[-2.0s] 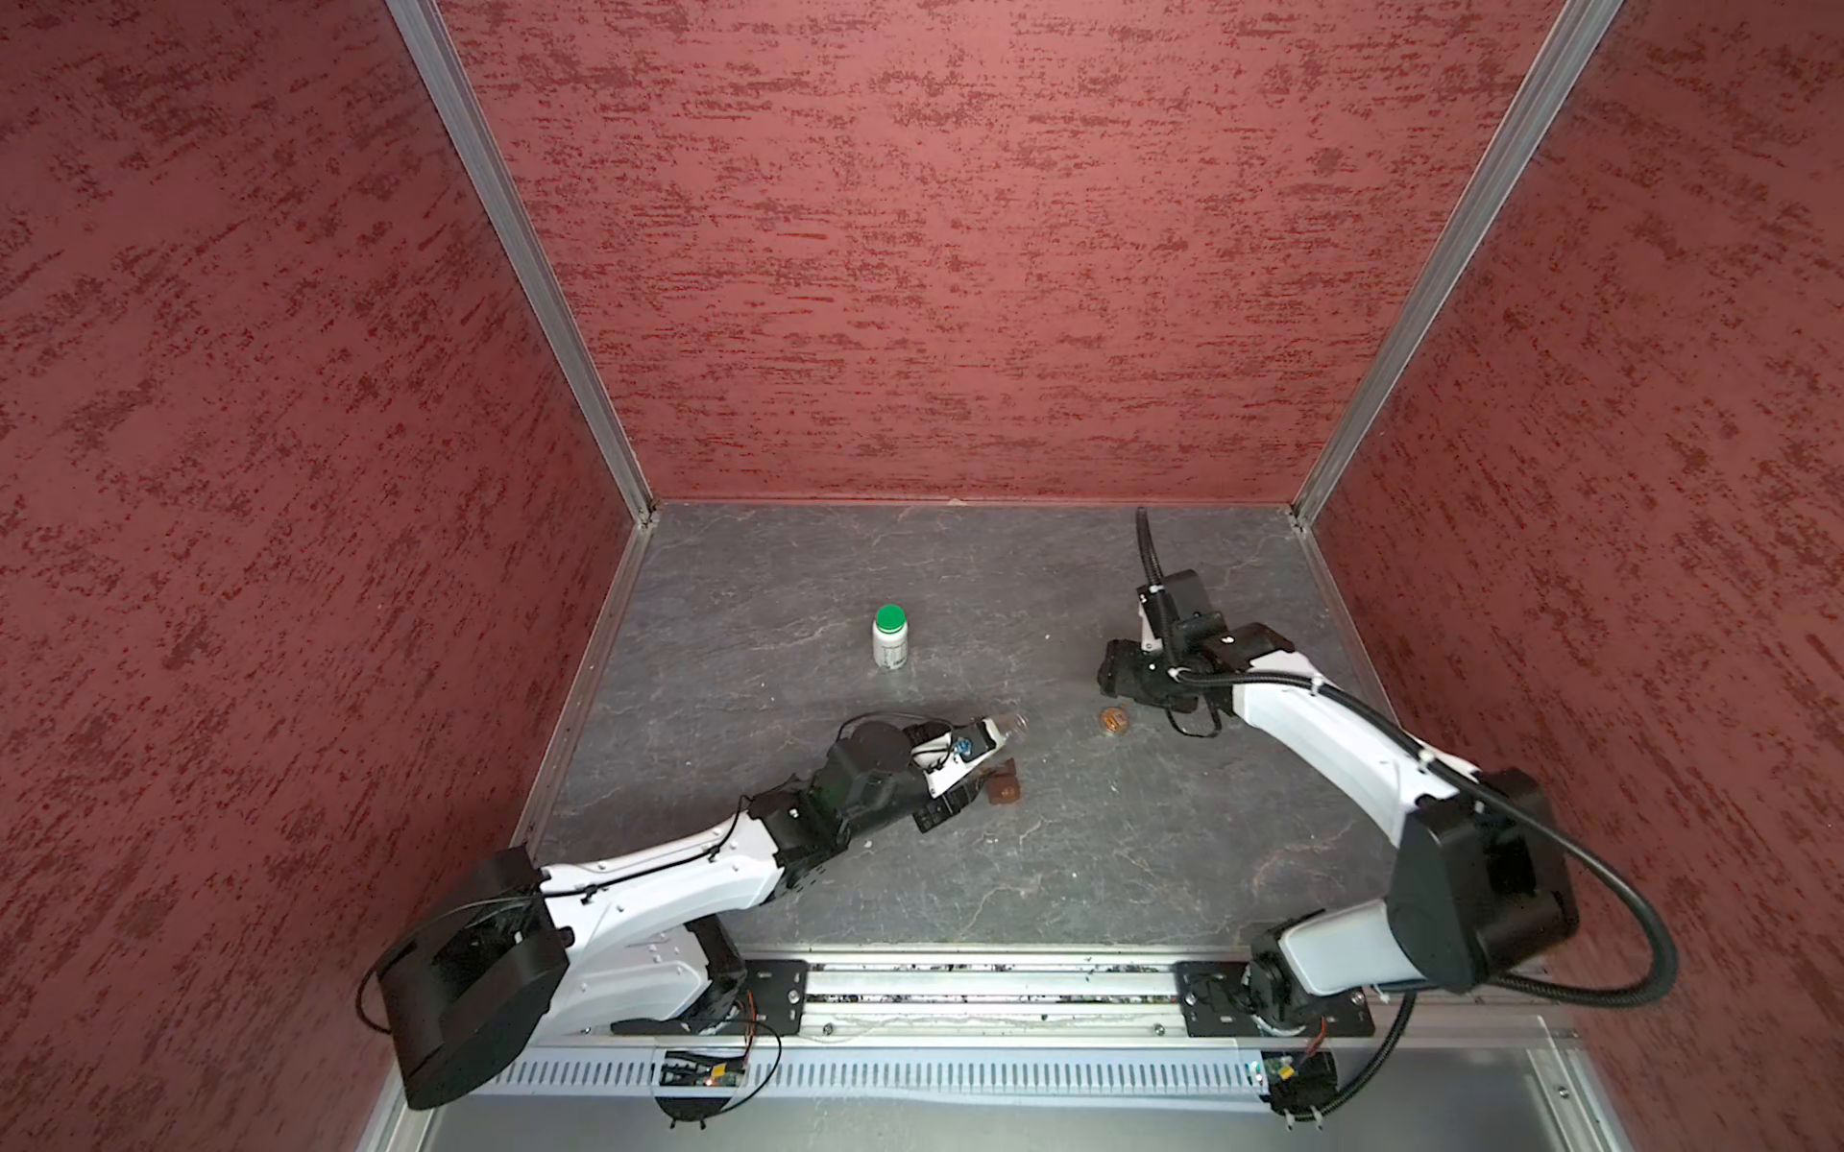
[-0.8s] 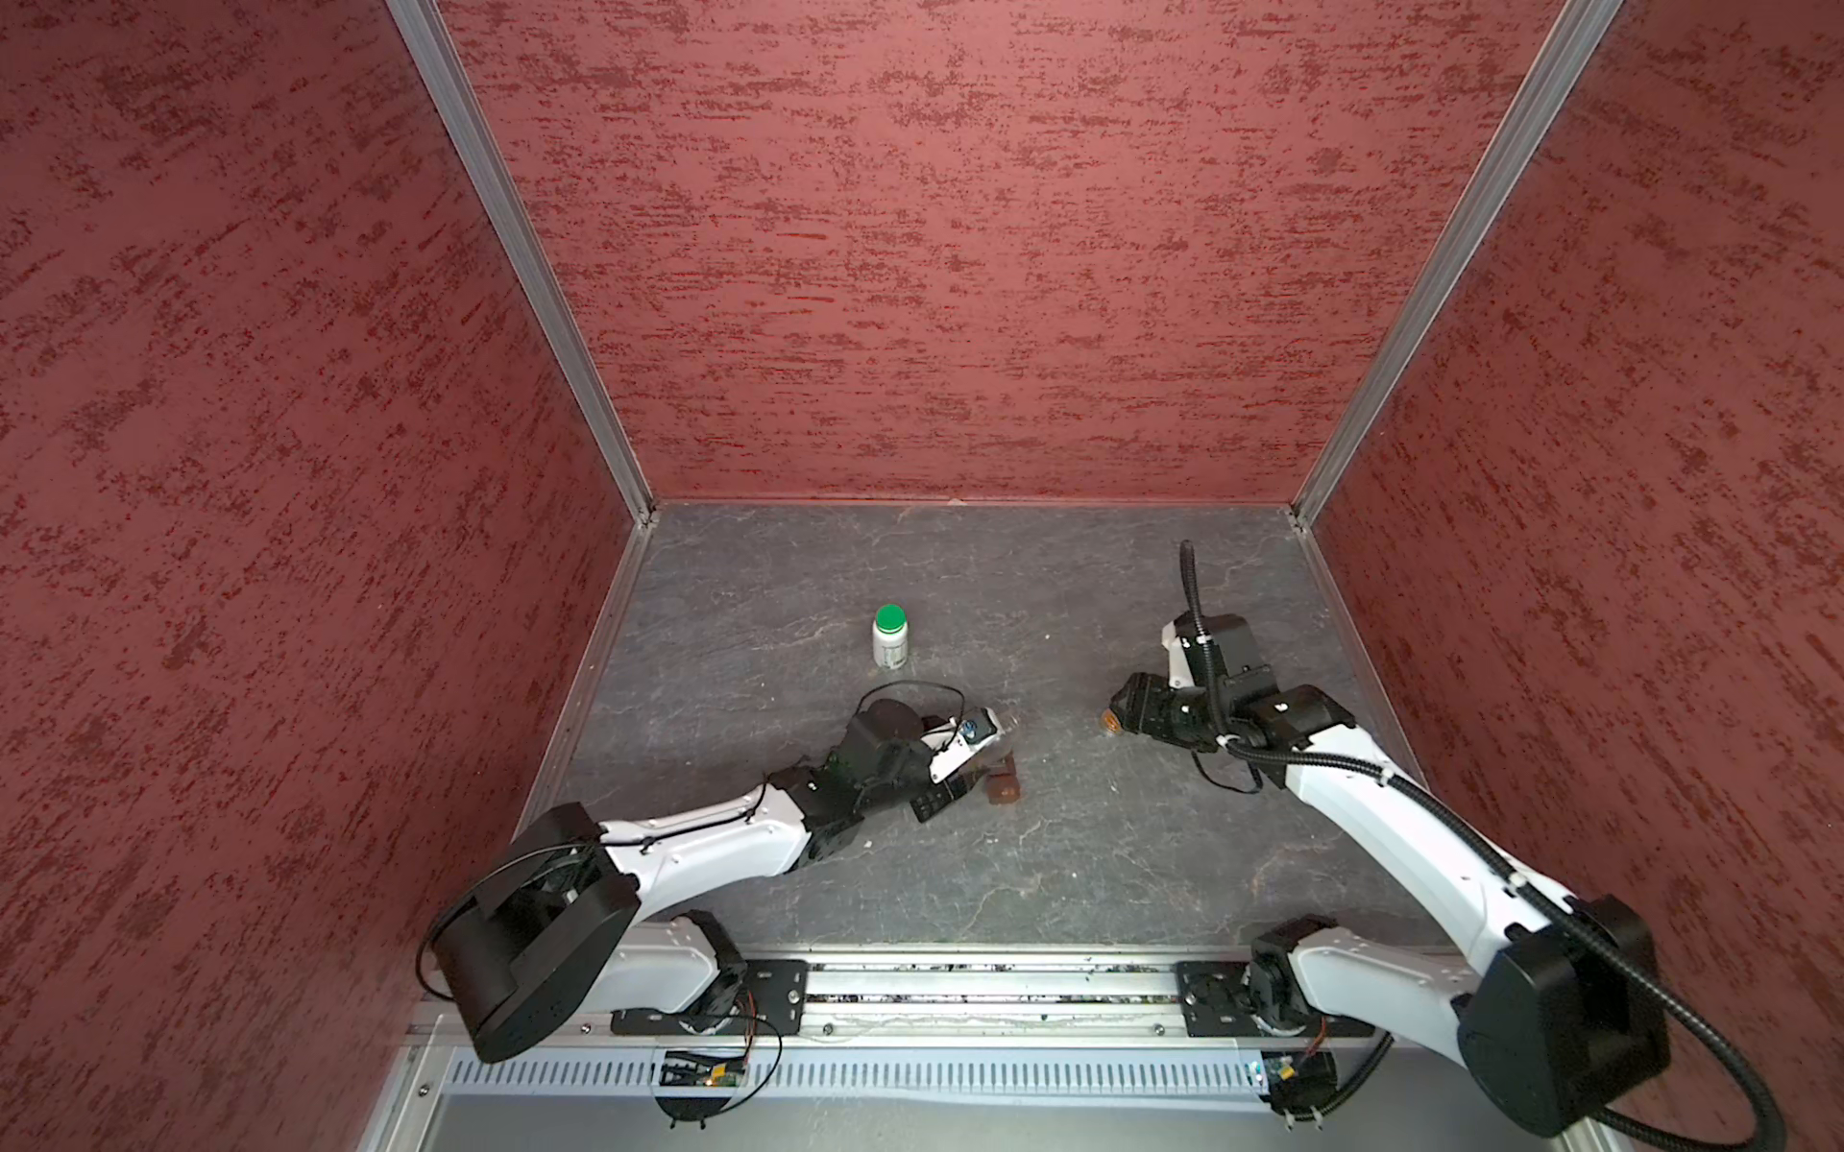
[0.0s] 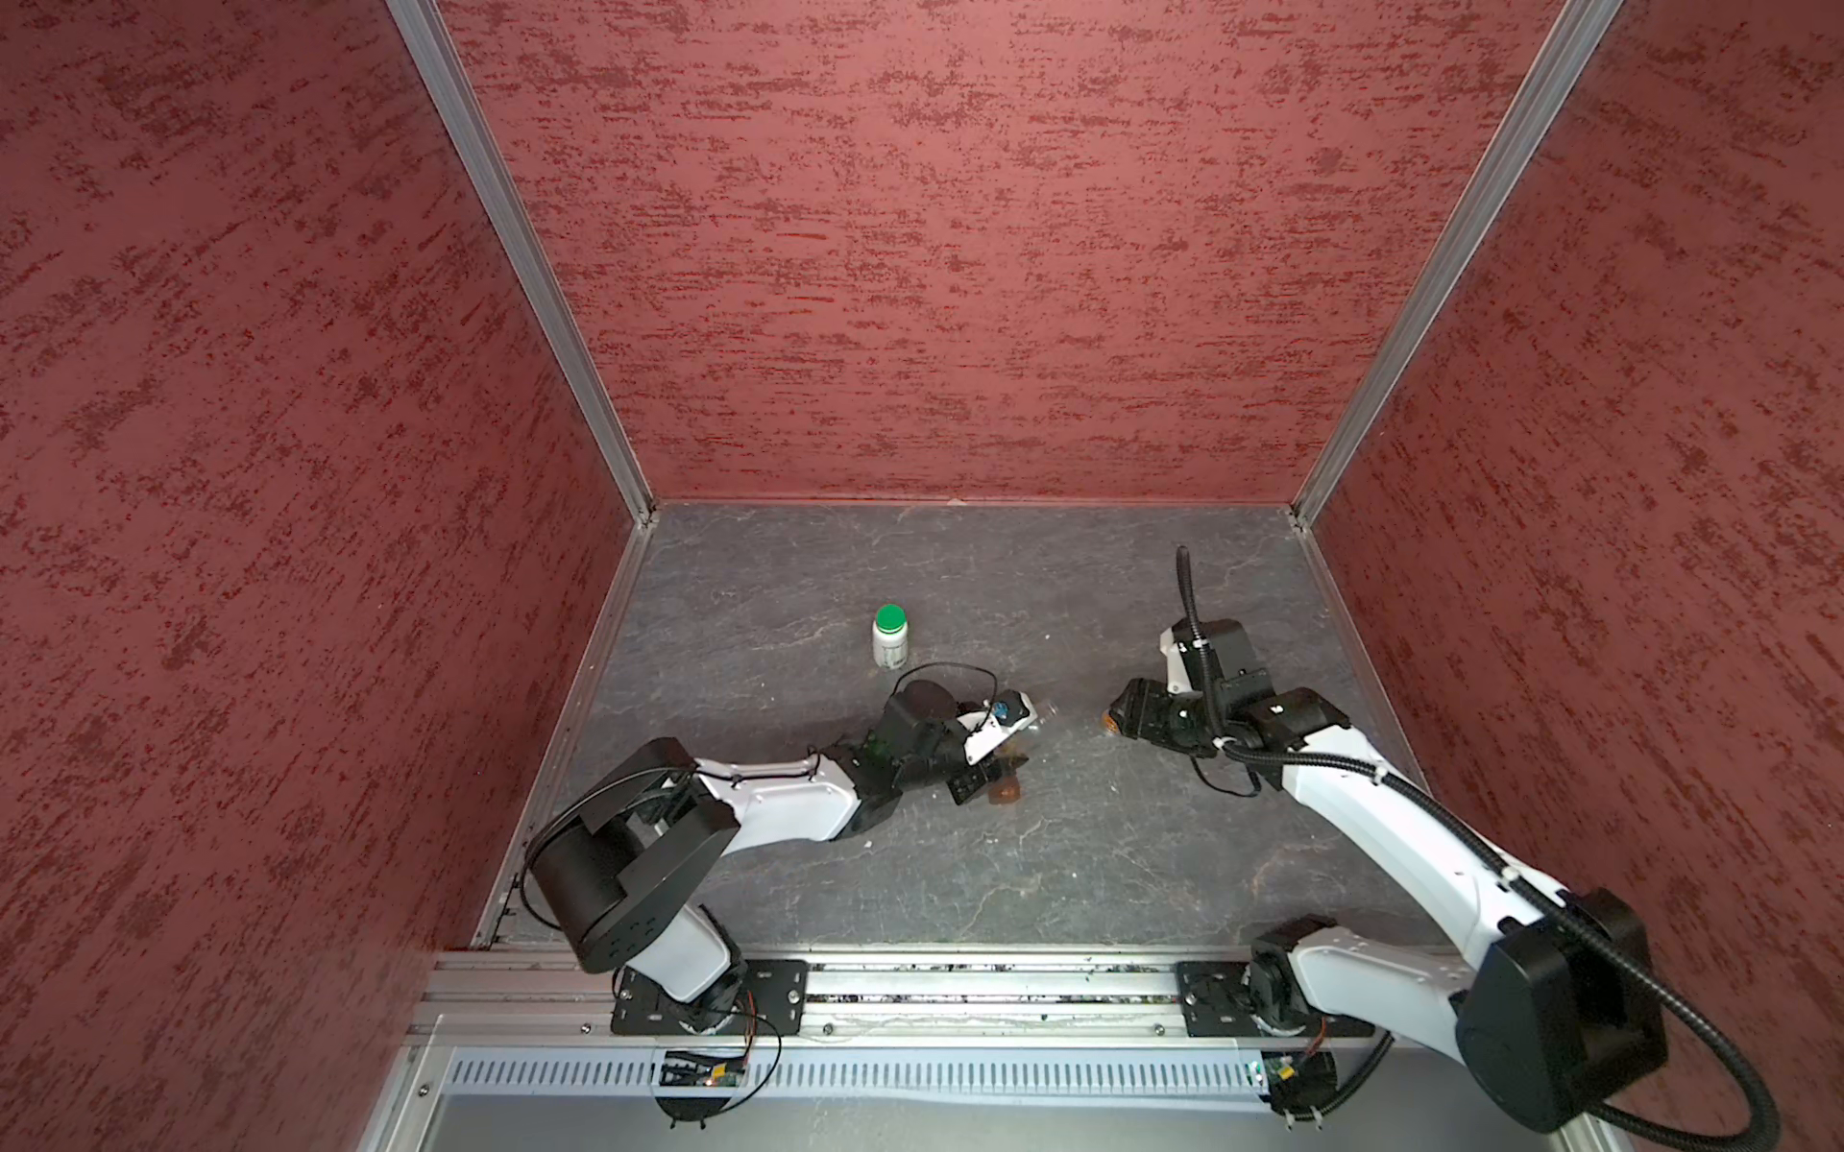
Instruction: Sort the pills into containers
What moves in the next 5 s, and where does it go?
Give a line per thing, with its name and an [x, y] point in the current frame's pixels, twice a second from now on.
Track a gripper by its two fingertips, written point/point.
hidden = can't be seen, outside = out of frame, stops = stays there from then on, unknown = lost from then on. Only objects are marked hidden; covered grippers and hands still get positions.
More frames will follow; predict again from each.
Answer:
clear pill bottle: [1026, 714] [1006, 723] [997, 732] [994, 743] [991, 752] [989, 756] stops
robot's left gripper: [1006, 723]/[1023, 758] [983, 736]/[1001, 770] [965, 752]/[983, 786] [961, 755]/[981, 788] [957, 770]/[978, 801] [952, 780]/[974, 809] [954, 777]/[977, 806] [957, 777]/[981, 805] [951, 791]/[976, 817] stops
robot's right gripper: [1112, 710]/[1151, 722] [1111, 712]/[1150, 724] [1109, 715]/[1147, 727] [1095, 724]/[1129, 735] [1082, 726]/[1113, 736] [1064, 739]/[1088, 747] [1053, 738]/[1076, 745] stops

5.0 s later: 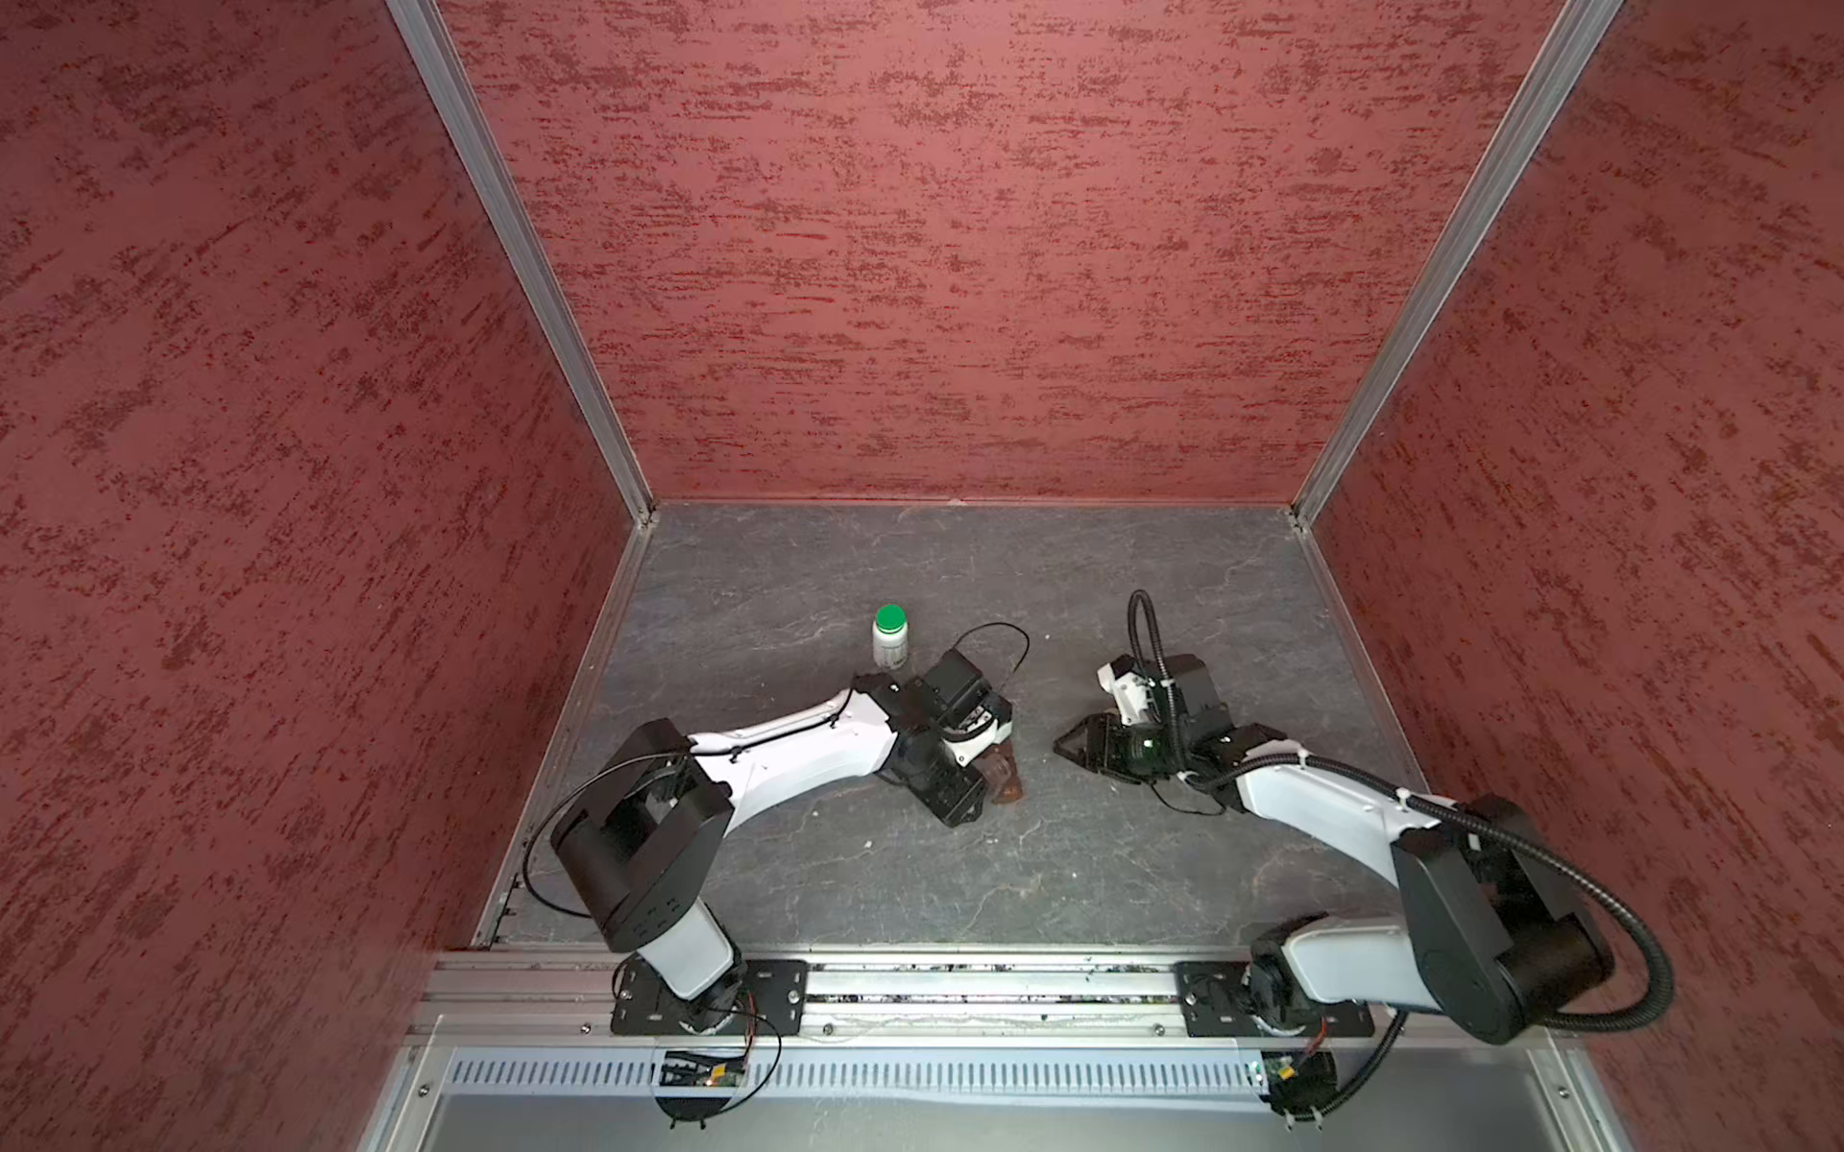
robot's right gripper: [1053, 748]/[1075, 755] [1051, 751]/[1072, 759] [1040, 761]/[1059, 768] [1029, 775]/[1040, 778] stops

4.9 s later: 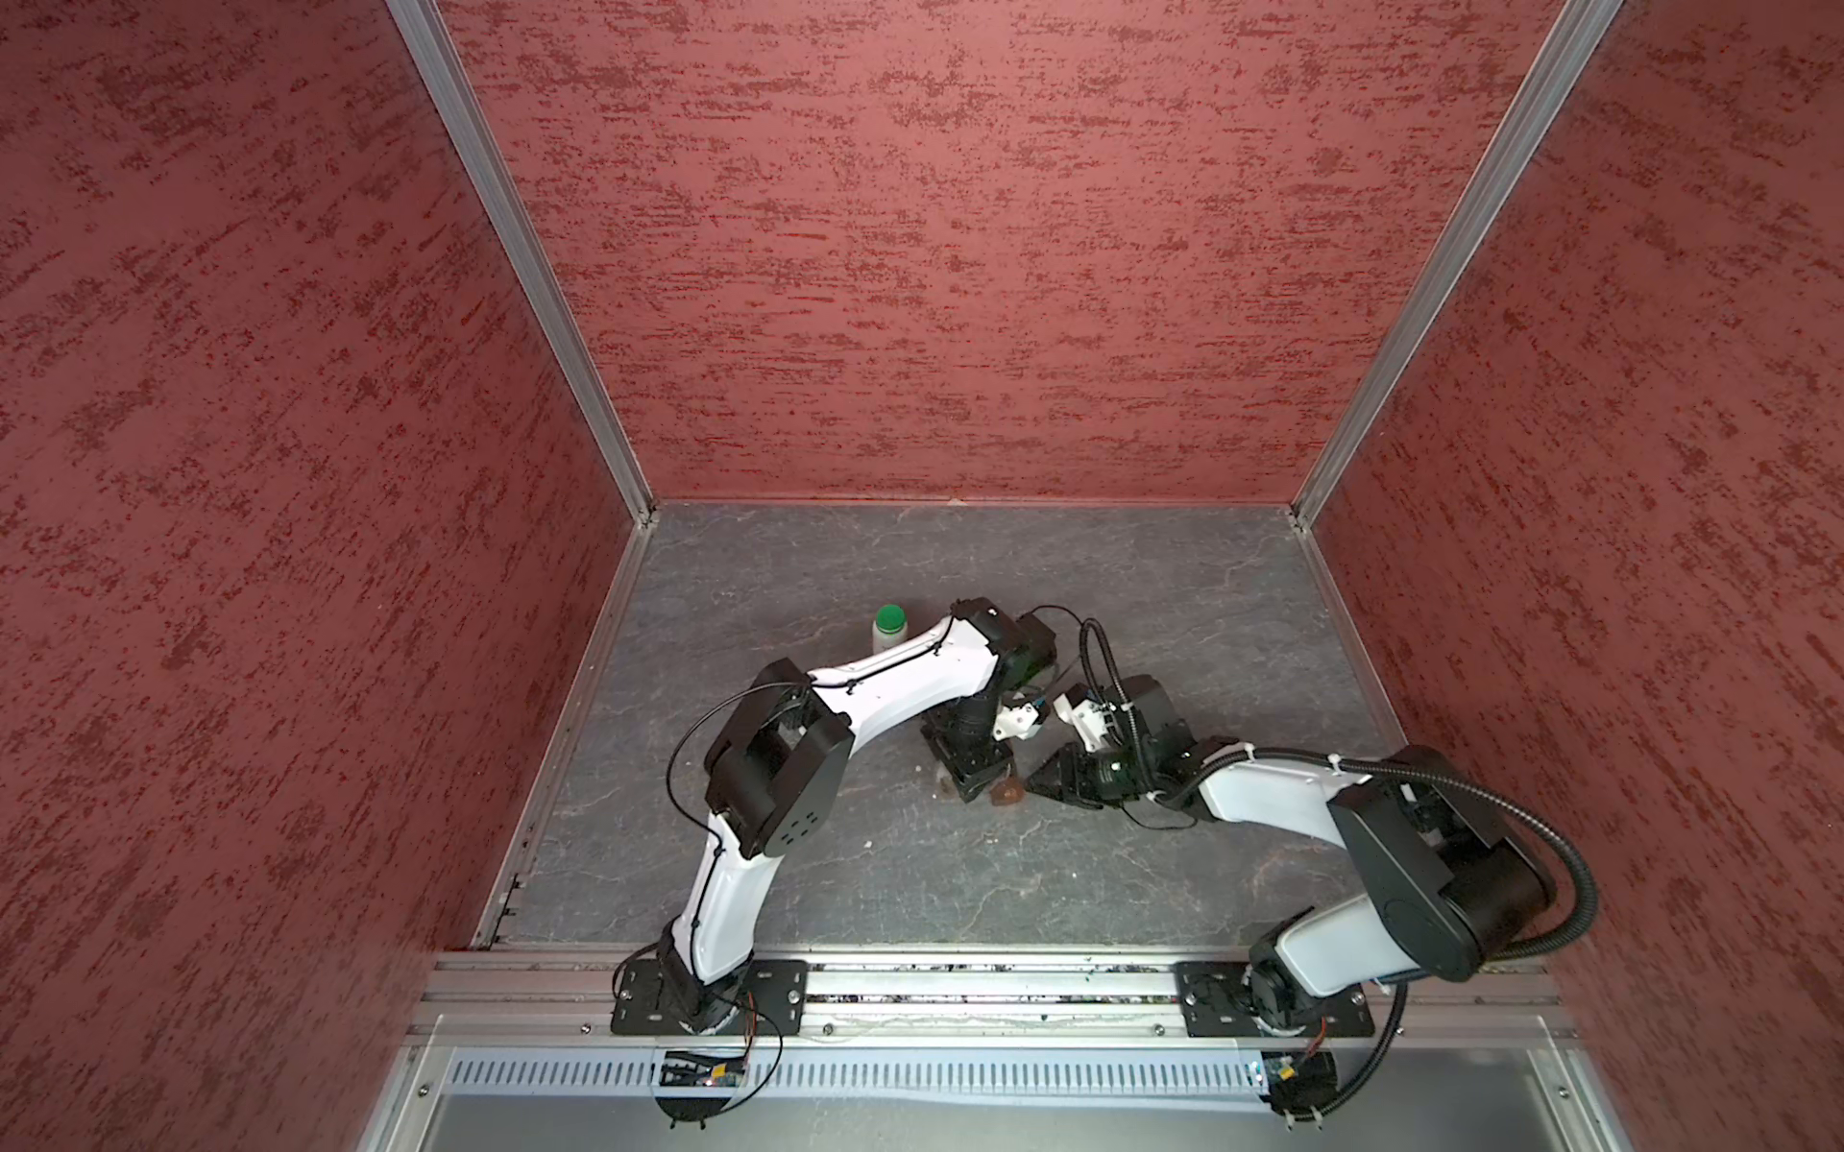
robot's left gripper: [946, 767]/[966, 799] [944, 764]/[964, 796] [947, 763]/[966, 795] [947, 760]/[965, 793] [949, 759]/[967, 793] [948, 763]/[966, 795] [947, 763]/[966, 796] [949, 762]/[969, 794] [965, 743]/[989, 772] [985, 725]/[1009, 759] [991, 734]/[1014, 771]
robot's right gripper: [1026, 785]/[1035, 787] [1027, 787]/[1036, 789] [1027, 787]/[1036, 789] [1027, 788]/[1036, 790] [1027, 787]/[1035, 789] [1027, 787]/[1035, 790] [1029, 790]/[1038, 792] [1033, 764]/[1043, 767] [1065, 711]/[1080, 714] [1092, 686]/[1113, 691] [1087, 708]/[1133, 715]

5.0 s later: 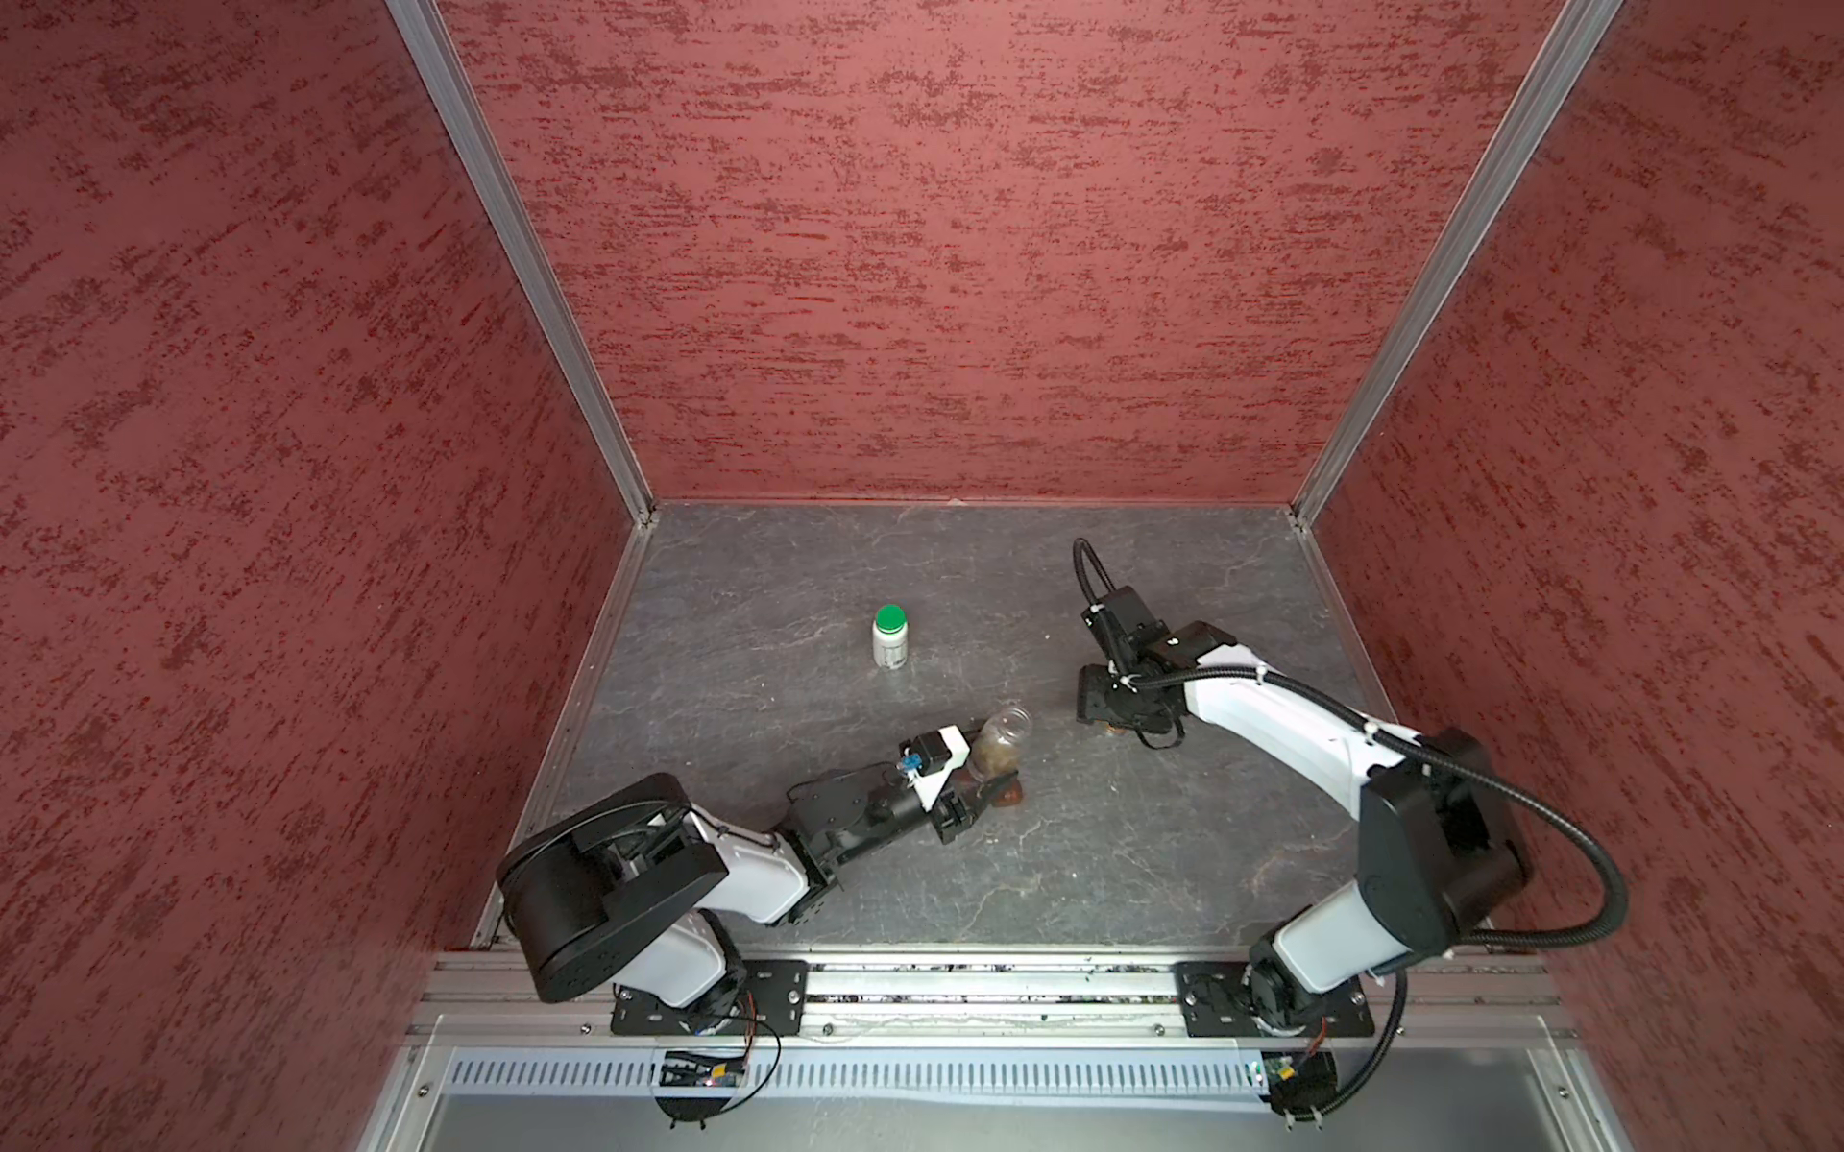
clear pill bottle: [1000, 740] [1004, 744] [1007, 746] [1010, 745] [1016, 735] [1032, 706] [1031, 712] stops
small orange bottle cap: [1112, 720] [1112, 720] [1112, 720] [1114, 715] [1115, 708] hidden hidden hidden hidden [1049, 700] [1049, 700]
robot's left gripper: [991, 733]/[1014, 771] [990, 735]/[1013, 774] [995, 740]/[1017, 778] [995, 739]/[1017, 777] [1005, 726]/[1027, 764] [1021, 694]/[1041, 731] stops
robot's right gripper: [1087, 706]/[1133, 713] [1097, 706]/[1144, 714] [1093, 717]/[1131, 723] [1101, 721]/[1127, 725] [1101, 665]/[1128, 670] [1086, 651]/[1112, 653] [1060, 695]/[1087, 693] [1053, 696]/[1080, 694] stops

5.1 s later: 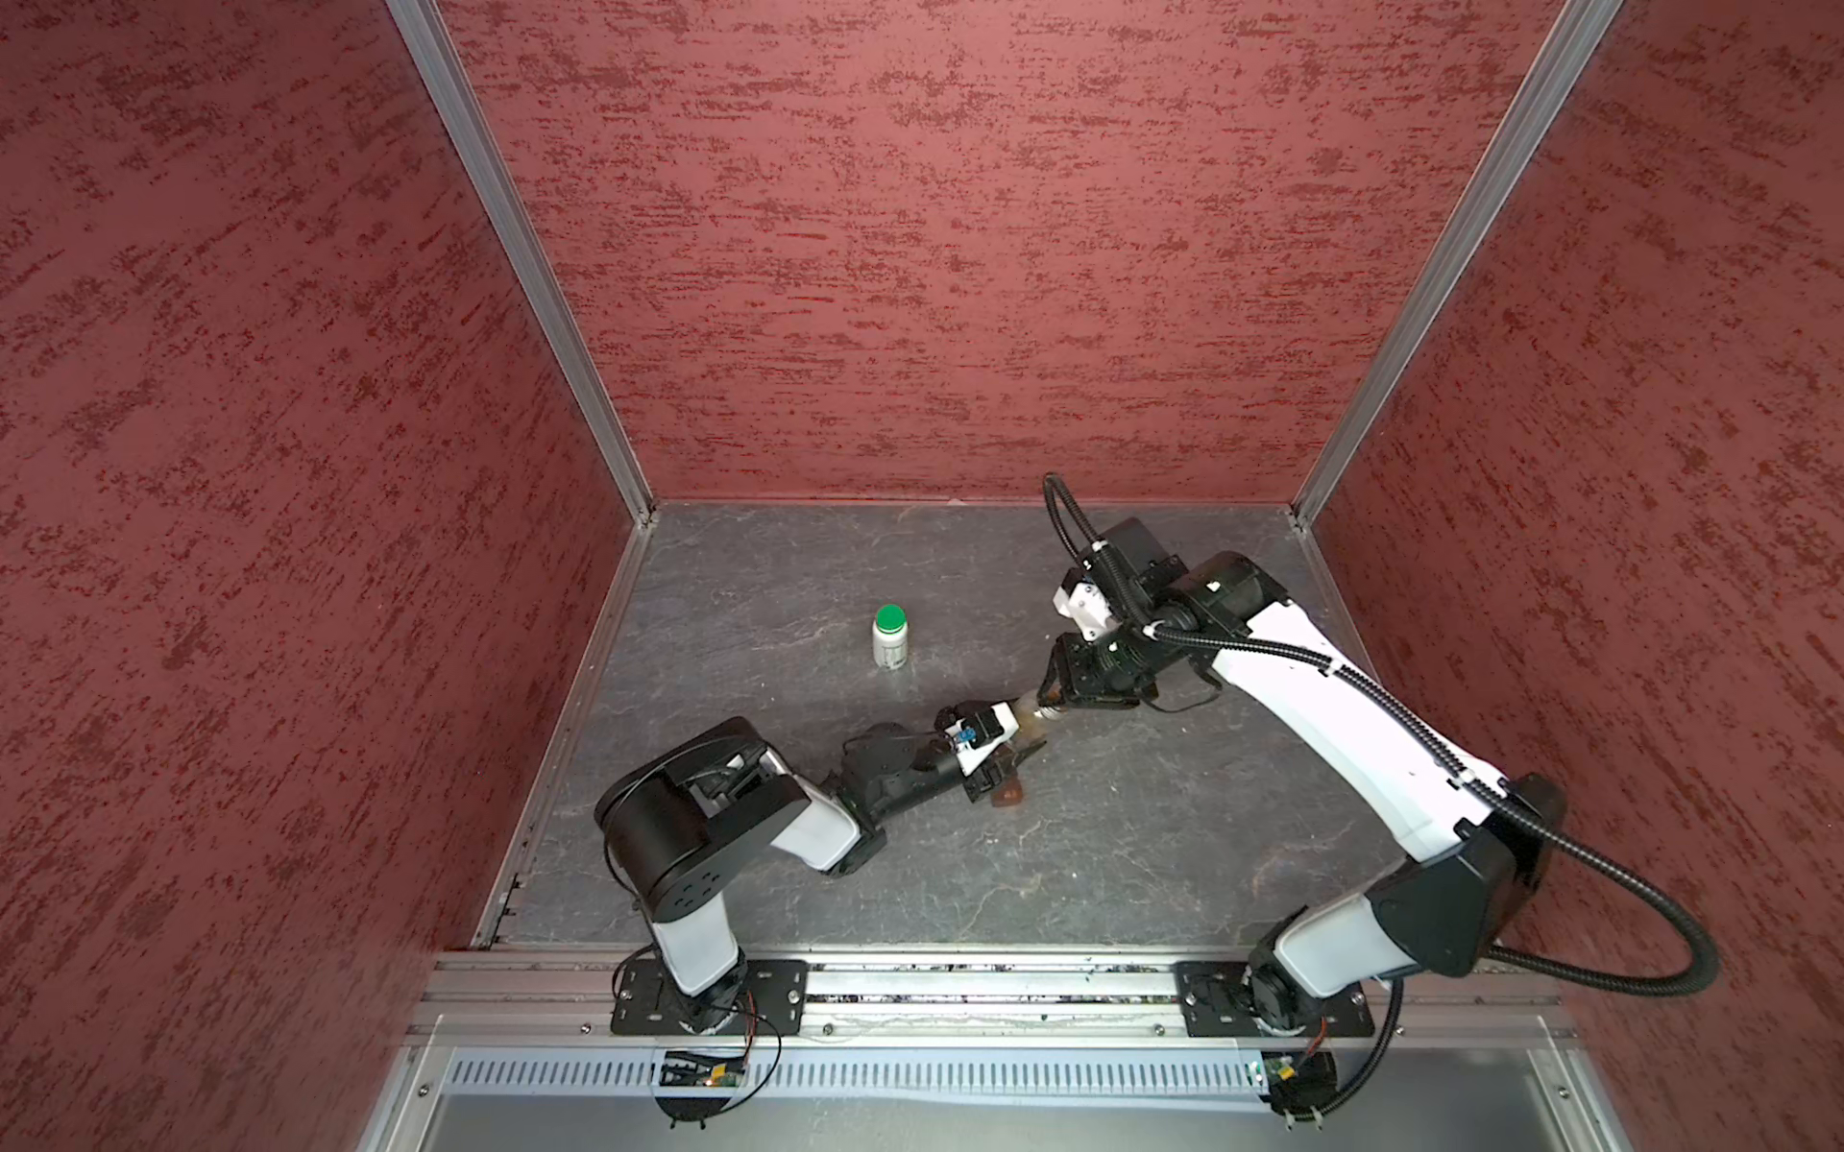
clear pill bottle: [1026, 720] [1028, 712] [1034, 703] [1042, 696] stops
robot's right gripper: [1042, 701]/[1069, 702] [1041, 692]/[1069, 700] [1046, 685]/[1078, 696] [1046, 679]/[1092, 693] [1035, 648]/[1088, 657] [1026, 669]/[1073, 674] [1020, 693]/[1074, 694] [1026, 639]/[1081, 641] [1022, 664]/[1070, 663] [1017, 695]/[1062, 691] [1026, 642]/[1082, 639]

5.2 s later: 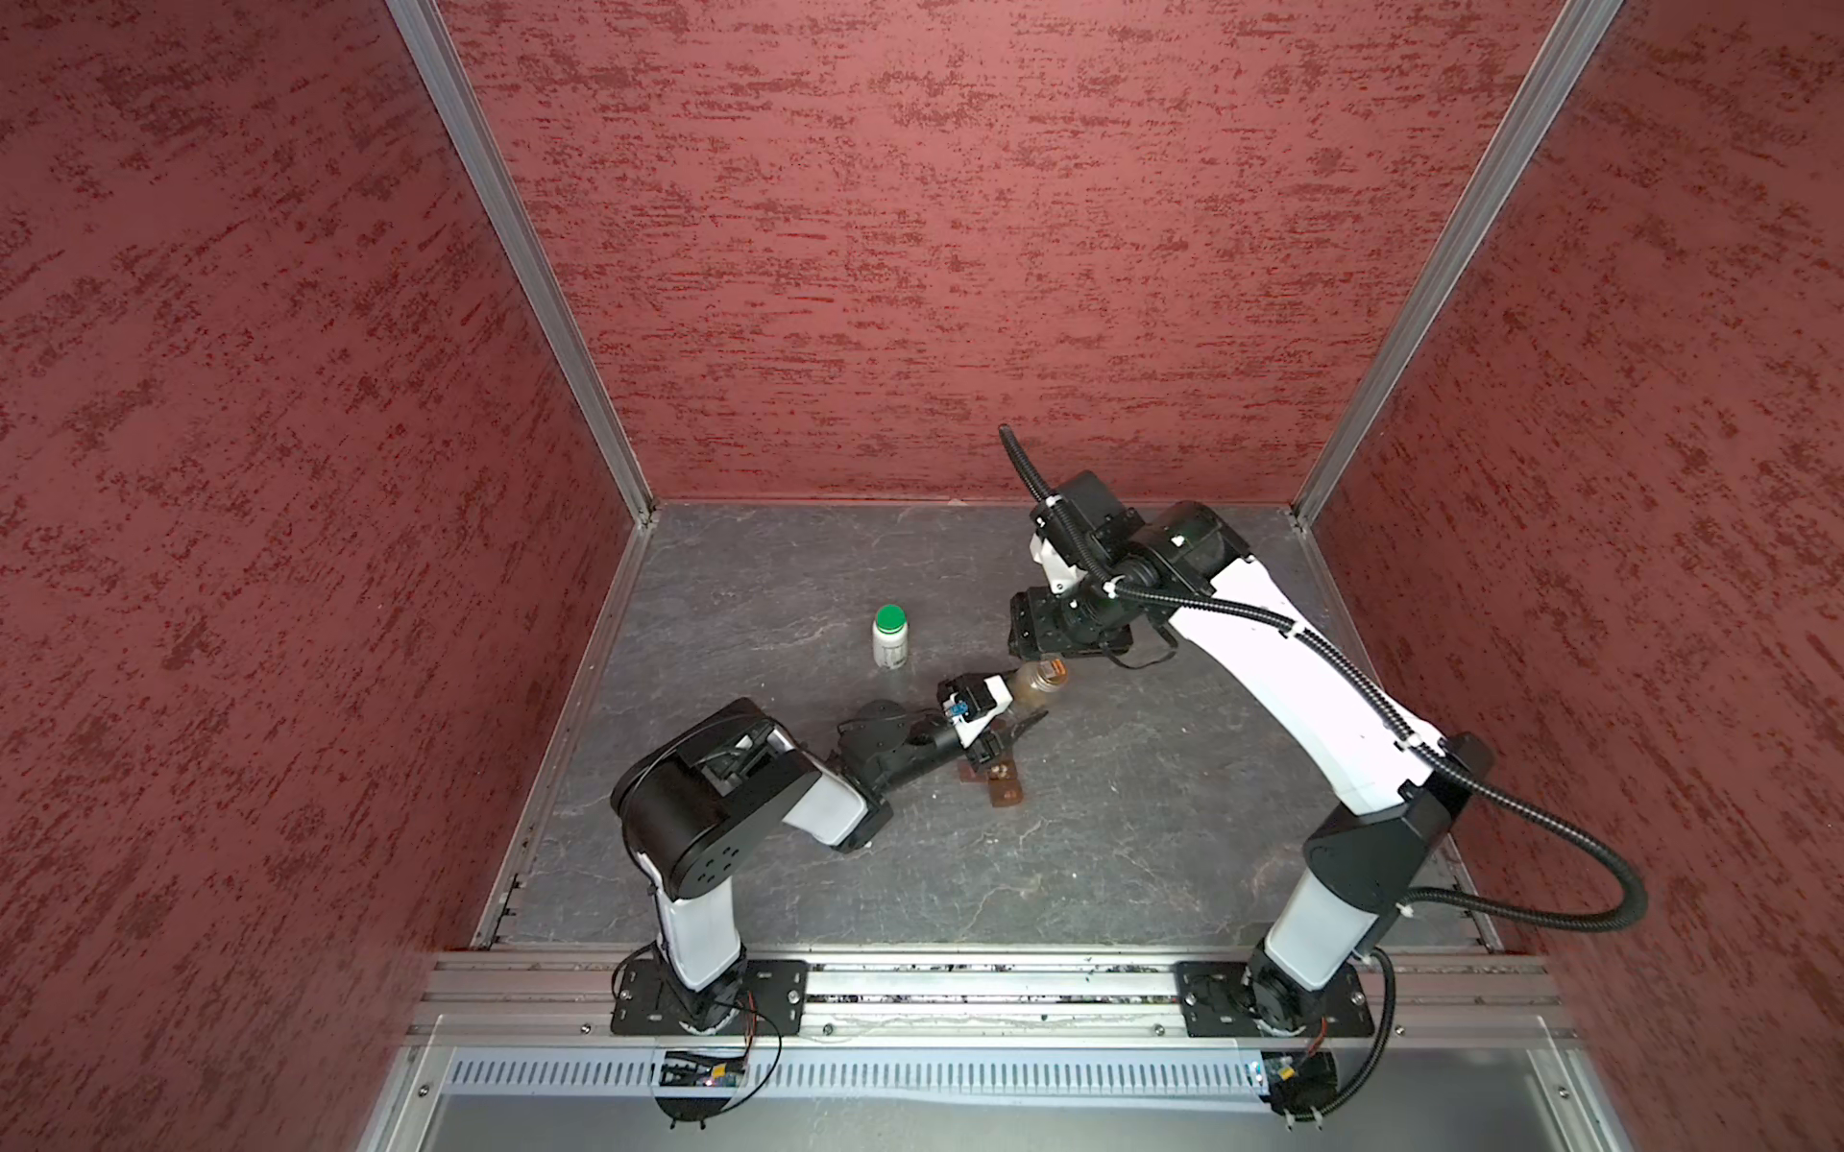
clear pill bottle: [1037, 685] [1034, 688] [1029, 688] [1034, 683] [1034, 688] [1032, 690] [1030, 691] [1029, 693] [1036, 672] [1052, 628] [1056, 630]
robot's left gripper: [1022, 672]/[1043, 709] [1023, 673]/[1043, 710] [1019, 669]/[1040, 705] [1022, 671]/[1043, 708] [1024, 674]/[1044, 711] [1022, 673]/[1043, 710] [1023, 673]/[1043, 710] [1025, 675]/[1046, 712] [1002, 669]/[1040, 730] [940, 678]/[992, 744] [900, 696]/[953, 754]
robot's right gripper: [1015, 646]/[1069, 642] [1016, 668]/[1063, 663] [1016, 684]/[1070, 676] [1011, 640]/[1064, 634] [1015, 667]/[1061, 662] [1022, 681]/[1069, 674] [1026, 682]/[1063, 674] [1035, 679]/[1066, 675] [1039, 660]/[1069, 659] [1044, 609]/[1071, 611] [1053, 614]/[1078, 615]

